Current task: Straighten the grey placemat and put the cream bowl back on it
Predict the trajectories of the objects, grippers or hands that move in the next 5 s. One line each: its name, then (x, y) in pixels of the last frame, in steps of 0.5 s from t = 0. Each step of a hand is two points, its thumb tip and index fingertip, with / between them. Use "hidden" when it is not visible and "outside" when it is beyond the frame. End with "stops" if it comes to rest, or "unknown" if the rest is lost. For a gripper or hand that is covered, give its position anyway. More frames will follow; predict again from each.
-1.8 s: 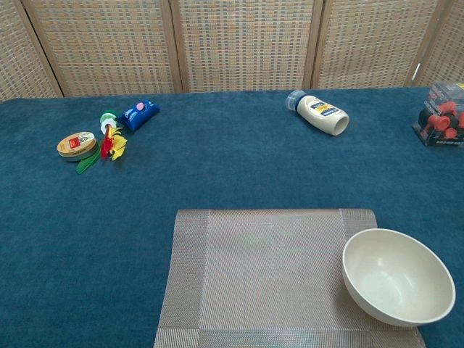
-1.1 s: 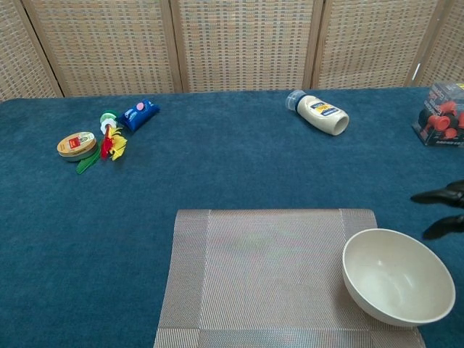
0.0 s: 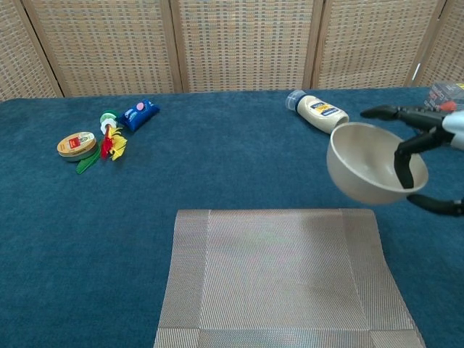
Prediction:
cream bowl: (376, 164) (415, 131) (438, 141) (452, 158) stops
grey woven placemat: (283, 284) (283, 284) (283, 284) (283, 284) (283, 284) (283, 284) (283, 284) (283, 284) (288, 283) (298, 279) (300, 278)
left robot hand: outside outside outside outside outside (0, 265)/(47, 190) (60, 311)/(127, 262) (117, 347)/(196, 321) (154, 347)/(221, 327) (177, 347)/(236, 339) (188, 347)/(243, 347)
right robot hand: (409, 198)/(409, 187) (427, 153)/(428, 142) (454, 159)/(455, 149) (463, 174)/(463, 156) outside outside outside outside outside outside outside

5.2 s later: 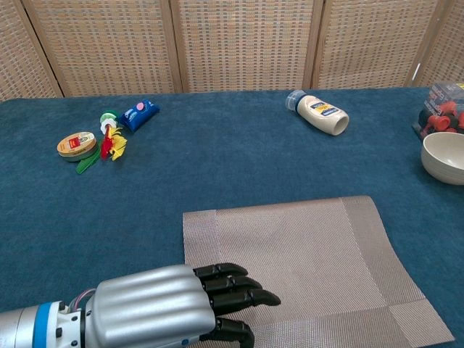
grey woven placemat: (300, 278) (301, 276) (303, 273) (303, 269) (296, 250) (270, 215) (214, 201) (223, 210) stops
left robot hand: (191, 347)/(245, 347) (199, 347)/(246, 347) (204, 347)/(212, 346) (218, 287)/(223, 283) (205, 182)/(209, 176) (152, 112)/(154, 104) (83, 102)/(80, 80) (28, 91)/(14, 13) outside outside outside
right robot hand: outside outside outside outside outside outside outside outside (455, 206)/(404, 158) (409, 224)/(362, 181) (378, 236)/(333, 199)

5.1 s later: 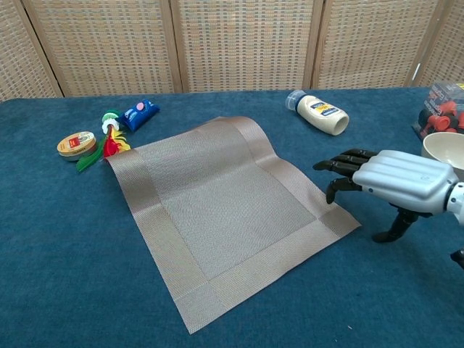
grey woven placemat: (223, 210) (223, 210) (213, 203) (211, 202) (213, 209) (274, 237) (319, 239) (323, 232) (319, 230) stops
right robot hand: (374, 238)/(329, 202) (355, 232)/(311, 194) (336, 218)/(299, 186) (331, 210)/(318, 203) (332, 214)/(328, 216) (420, 232)/(414, 235) (462, 198)/(440, 187) (457, 139)/(417, 130) (460, 96)/(429, 74) outside outside

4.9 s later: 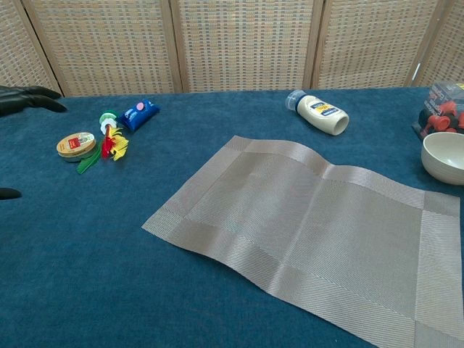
grey woven placemat: (319, 230) (319, 230) (319, 230) (321, 229) (325, 229) (322, 230) (307, 236) (282, 257) (268, 263) (264, 264) (264, 265)
left robot hand: (20, 194)/(65, 110) (108, 227)/(157, 170) (143, 233)/(192, 185) (154, 224)/(197, 185) (163, 207)/(193, 184) (164, 206)/(180, 196) (145, 215)/(158, 206) (109, 270)/(128, 258) (77, 311)/(108, 297) (61, 330)/(148, 249) (46, 273)/(128, 173)

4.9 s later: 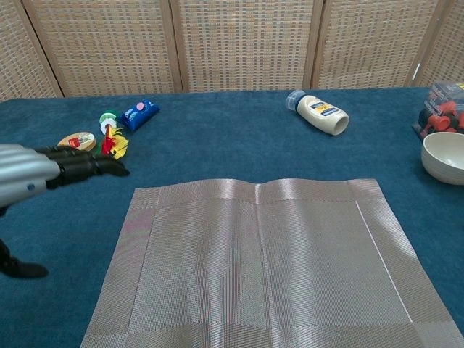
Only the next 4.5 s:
cream bowl: (454, 158) (454, 158) (454, 158) (455, 159) (456, 147) (434, 140) (336, 184) (257, 224) (261, 225) (263, 226)
right robot hand: outside outside outside outside (463, 170)/(463, 158) (457, 178)/(463, 164) (377, 212)/(380, 201) (299, 239)/(299, 232) (308, 235)/(259, 201) (314, 233)/(236, 182)

